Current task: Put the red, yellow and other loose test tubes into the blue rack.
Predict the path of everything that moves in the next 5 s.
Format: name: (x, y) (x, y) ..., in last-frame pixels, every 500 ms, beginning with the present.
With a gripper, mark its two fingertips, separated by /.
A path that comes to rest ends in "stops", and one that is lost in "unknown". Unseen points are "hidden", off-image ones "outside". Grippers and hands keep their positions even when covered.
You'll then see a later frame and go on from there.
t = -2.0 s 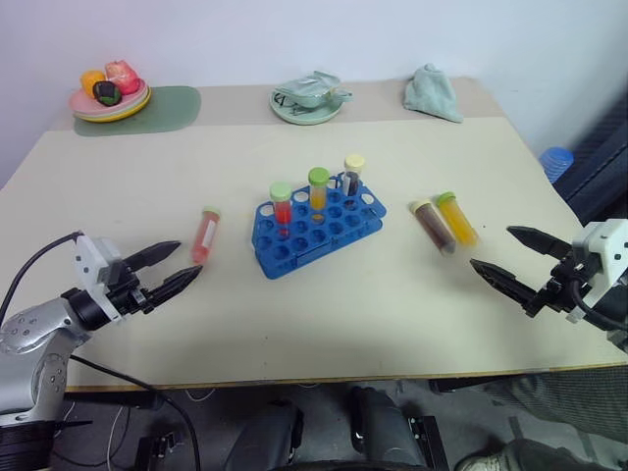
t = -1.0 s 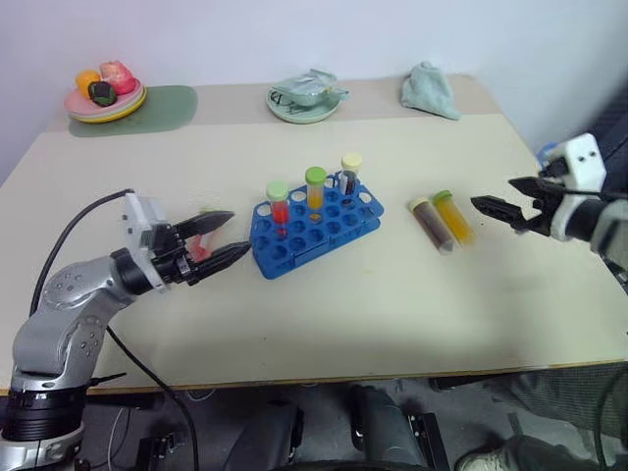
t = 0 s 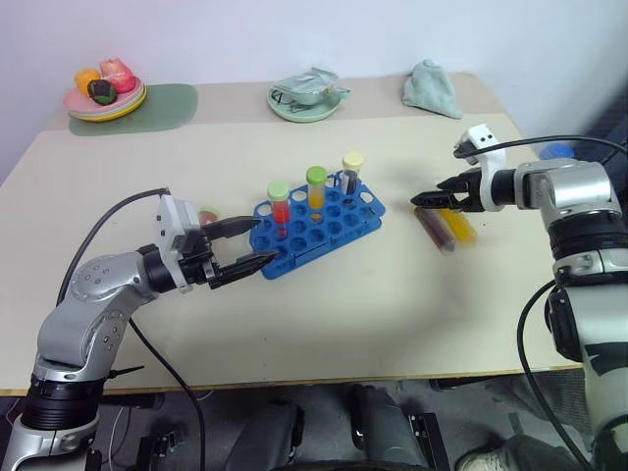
brown test tube with cream cap: (433, 225) (429, 224) (426, 224) (412, 219) (379, 190) (379, 148) (367, 169) (360, 178) (360, 182) (362, 189) (364, 189)
left gripper: (262, 221)/(280, 252) (264, 222)/(280, 255) (266, 224)/(280, 257) (264, 224)/(278, 257) (254, 219)/(274, 248) (259, 207)/(281, 234) (253, 202)/(278, 227) (245, 199)/(271, 221) (244, 195)/(272, 215) (248, 190)/(276, 211) (258, 191)/(285, 213)
right gripper: (410, 200)/(437, 185) (408, 207)/(429, 194) (406, 215)/(421, 203) (391, 214)/(403, 201) (360, 181)/(380, 165) (366, 126)/(393, 118) (359, 146)/(384, 145) (353, 157)/(376, 157) (346, 166)/(377, 160) (345, 179)/(386, 167) (385, 194)/(421, 182)

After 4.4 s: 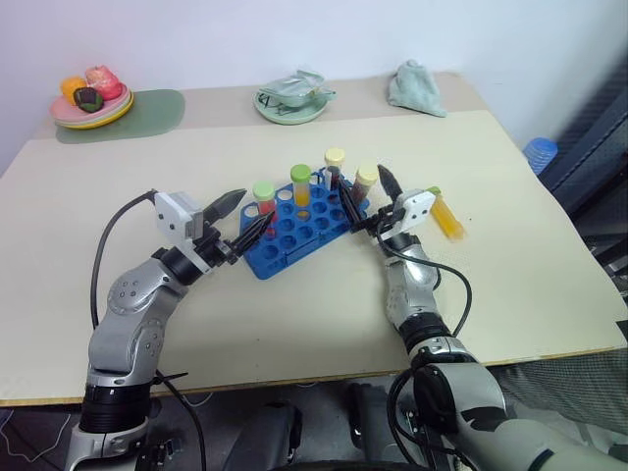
yellow test tube with green cap: (444, 214) (447, 215) (449, 216) (447, 215) (446, 214) (444, 213) (442, 216) (442, 215) (427, 214) (352, 199) (325, 181)
left gripper: (246, 190)/(275, 211) (256, 191)/(283, 213) (266, 191)/(292, 214) (270, 193)/(295, 217) (270, 195)/(295, 219) (270, 196)/(294, 221) (270, 196)/(296, 220) (272, 197)/(297, 220) (267, 200)/(292, 222) (242, 207)/(267, 229) (212, 219)/(237, 236)
right gripper: (338, 177)/(379, 164) (377, 191)/(414, 179) (417, 205)/(449, 193) (431, 218)/(460, 205) (430, 217)/(454, 204) (428, 215)/(448, 203) (423, 209)/(439, 199) (422, 215)/(441, 202) (409, 212)/(426, 199) (334, 196)/(355, 180) (310, 169)/(335, 163)

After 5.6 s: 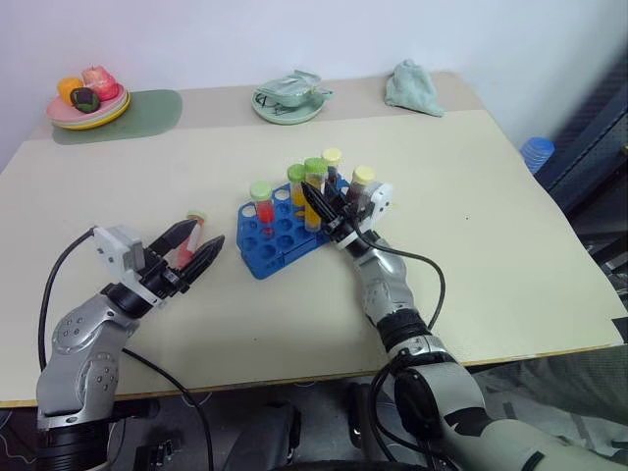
brown test tube with cream cap: (357, 189) (356, 190) (359, 191) (363, 192) (364, 191) (361, 191) (358, 189) (361, 190) (369, 191) stops
yellow test tube with green cap: (314, 194) (319, 192) (324, 193) (331, 194) (331, 194) (327, 201) (323, 212) (325, 212) (331, 211) stops
red test tube with light green cap: (190, 239) (189, 240) (191, 240) (193, 239) (193, 239) (192, 239) (189, 239) (190, 240) (196, 237) (192, 237) (210, 229)
left gripper: (198, 220)/(225, 235) (210, 229)/(234, 251) (226, 235)/(247, 261) (231, 233)/(251, 259) (235, 231)/(254, 257) (228, 222)/(250, 245) (217, 209)/(241, 226) (159, 191)/(188, 184) (187, 184)/(195, 191) (195, 206)/(205, 211) (216, 208)/(228, 215)
right gripper: (301, 182)/(327, 181) (306, 181)/(331, 178) (305, 187)/(338, 173) (304, 194)/(346, 175) (303, 200)/(346, 177) (312, 201)/(352, 174) (328, 195)/(367, 164) (357, 216)/(383, 173) (361, 209)/(385, 167) (360, 209)/(384, 167) (362, 220)/(388, 181)

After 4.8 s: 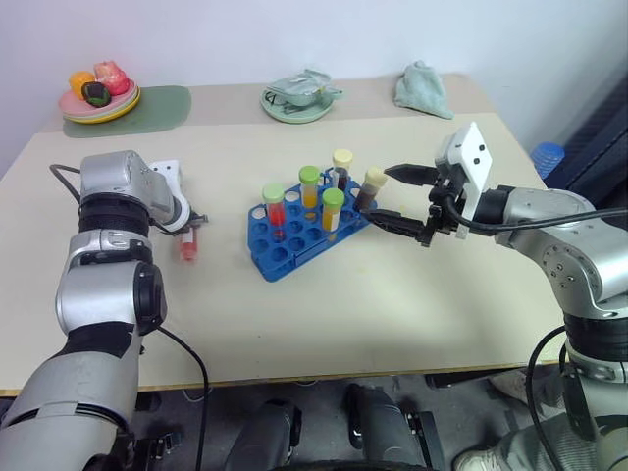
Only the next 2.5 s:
red test tube with light green cap: (189, 235) (241, 220) (285, 211) (306, 211) (307, 218) (302, 228)
left gripper: (198, 215)/(208, 219) (243, 198)/(259, 208) (282, 188)/(302, 201) (302, 192)/(321, 204) (300, 201)/(317, 216) (266, 221)/(288, 244)
right gripper: (359, 212)/(384, 171) (367, 233)/(395, 196) (376, 252)/(408, 221) (384, 263)/(421, 235) (386, 262)/(425, 236) (390, 265)/(427, 240)

